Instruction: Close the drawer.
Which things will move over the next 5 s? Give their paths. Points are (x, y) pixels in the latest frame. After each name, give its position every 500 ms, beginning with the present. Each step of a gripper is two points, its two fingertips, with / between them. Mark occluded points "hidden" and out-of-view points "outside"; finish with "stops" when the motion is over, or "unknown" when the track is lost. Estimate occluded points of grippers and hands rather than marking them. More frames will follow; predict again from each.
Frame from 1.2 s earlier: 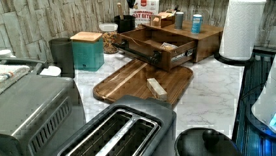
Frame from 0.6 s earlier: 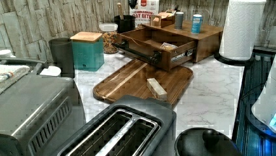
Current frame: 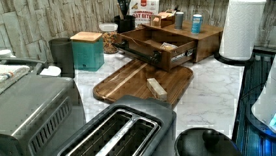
wooden drawer with black handle: (157, 47) (157, 47) (157, 47) (157, 47) (157, 47) (157, 47) (157, 47) (159, 46) (165, 44) (173, 41) (179, 39)
black robot gripper: (123, 15)/(125, 16) (125, 35)/(127, 35) (122, 41)/(124, 41) (119, 47)/(121, 47) (119, 53)/(121, 53) (123, 59)/(126, 60) (125, 62)/(128, 62) (129, 59)/(132, 59) (137, 56)/(140, 56) (148, 51)/(151, 51) (157, 47)/(159, 47)

